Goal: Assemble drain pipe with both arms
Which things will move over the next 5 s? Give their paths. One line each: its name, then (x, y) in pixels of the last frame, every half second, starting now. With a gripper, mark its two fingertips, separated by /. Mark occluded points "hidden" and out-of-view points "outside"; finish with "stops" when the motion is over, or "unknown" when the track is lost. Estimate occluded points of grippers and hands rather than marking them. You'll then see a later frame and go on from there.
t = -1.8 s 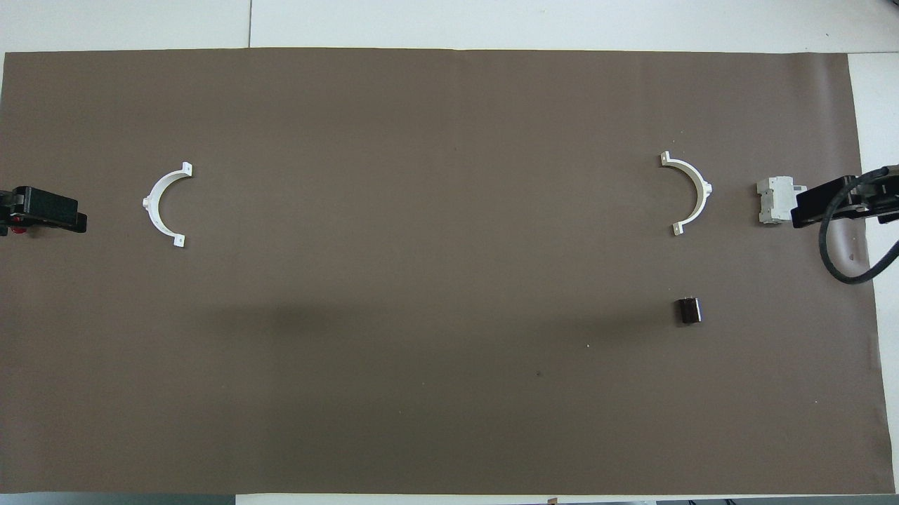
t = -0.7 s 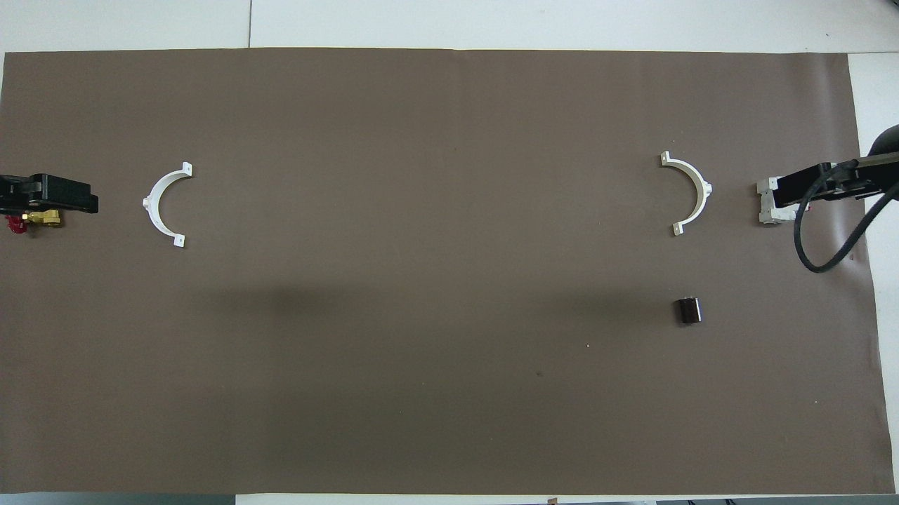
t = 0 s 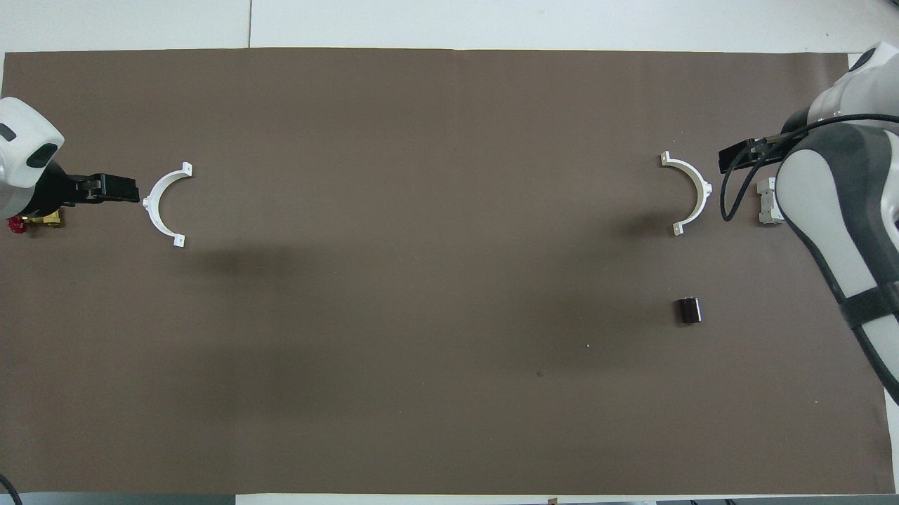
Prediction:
white half-ring pipe clamp: (167, 205) (167, 205) (167, 205) (164, 200) (160, 196) (156, 191) (140, 189) (137, 188) (148, 190) (182, 194) (255, 193)
white half-ring pipe clamp: (687, 194) (687, 194) (687, 194) (686, 194) (686, 194) (686, 194) (681, 193) (574, 187) (480, 193) (445, 198) (443, 211)
robot's left gripper: (148, 185)/(92, 189) (162, 193)/(113, 197) (152, 203)/(108, 205) (160, 201)/(116, 201) (152, 198)/(141, 198) (139, 188)/(128, 188) (119, 184)/(107, 184) (116, 185)/(105, 185) (126, 186)/(114, 185) (187, 193)/(176, 192) (257, 190)/(245, 191)
robot's right gripper: (756, 176)/(702, 184) (738, 186)/(695, 197) (725, 183)/(688, 191) (719, 181)/(689, 188) (716, 182)/(688, 190) (709, 186)/(692, 190) (706, 184)/(695, 187) (636, 163)/(625, 165) (467, 200)/(455, 200) (465, 194)/(453, 195) (463, 203)/(452, 206)

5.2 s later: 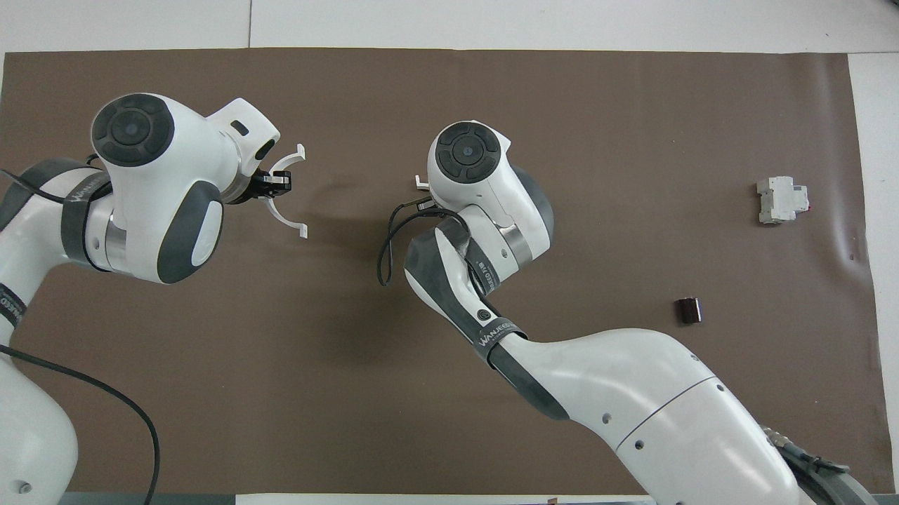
white half-ring pipe clamp: (284, 191) (352, 196) (396, 207) stops
robot's left gripper: (275, 190)/(263, 190) (339, 194)/(329, 195) (381, 203)/(370, 203) (385, 211)/(375, 210) (389, 213)/(379, 213) (388, 212)/(378, 211) (388, 210)/(378, 209) (388, 210)/(378, 209) (390, 209)/(380, 209) (394, 205)/(377, 205) (401, 201)/(361, 201)
robot's right gripper: (463, 207)/(450, 210) (500, 188)/(463, 197) (663, 162)/(599, 168) (790, 189)/(713, 198) (805, 215)/(729, 226) (829, 214)/(750, 222) (848, 214)/(769, 217) stops

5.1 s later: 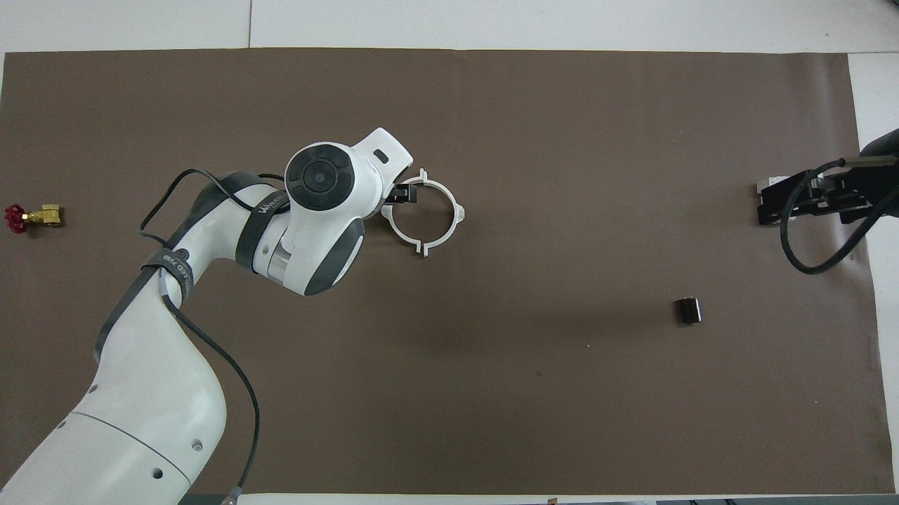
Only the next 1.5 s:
robot's left gripper: (399, 196)/(351, 196) (299, 177)/(244, 182) (201, 191)/(142, 194) (115, 201)/(48, 207)

